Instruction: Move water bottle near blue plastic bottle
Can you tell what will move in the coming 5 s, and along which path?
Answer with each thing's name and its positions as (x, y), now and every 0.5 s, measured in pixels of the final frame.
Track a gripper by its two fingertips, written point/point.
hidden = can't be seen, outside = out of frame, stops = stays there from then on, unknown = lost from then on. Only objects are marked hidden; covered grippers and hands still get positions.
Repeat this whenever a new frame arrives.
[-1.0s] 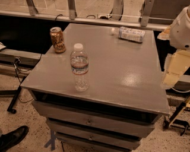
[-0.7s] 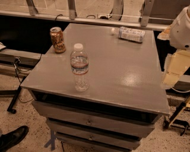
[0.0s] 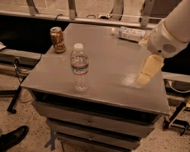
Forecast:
clear water bottle with red-edged label: (80, 68) (80, 68) (80, 68) (80, 68) (79, 66) (95, 43) (103, 31) (110, 24) (120, 15) (129, 16) (137, 18)
robot gripper with yellow fingers: (138, 85)/(140, 43) (113, 88)/(119, 49) (90, 92)/(98, 54) (75, 89)/(85, 54) (69, 75)/(78, 56) (86, 51)/(95, 33) (95, 39)/(104, 21) (101, 31)/(110, 14) (111, 19)/(121, 5) (120, 20)/(130, 9) (129, 21)/(138, 13)

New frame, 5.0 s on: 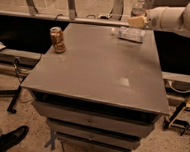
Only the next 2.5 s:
clear water bottle with red-edged label: (137, 18) (140, 23) (142, 25) (143, 27) (144, 30) (142, 30)
robot gripper with yellow fingers: (129, 21)/(138, 13) (132, 24)/(141, 17) (133, 27)/(143, 20) (134, 29)/(144, 22) (133, 34)/(144, 23) (136, 35)/(148, 22)

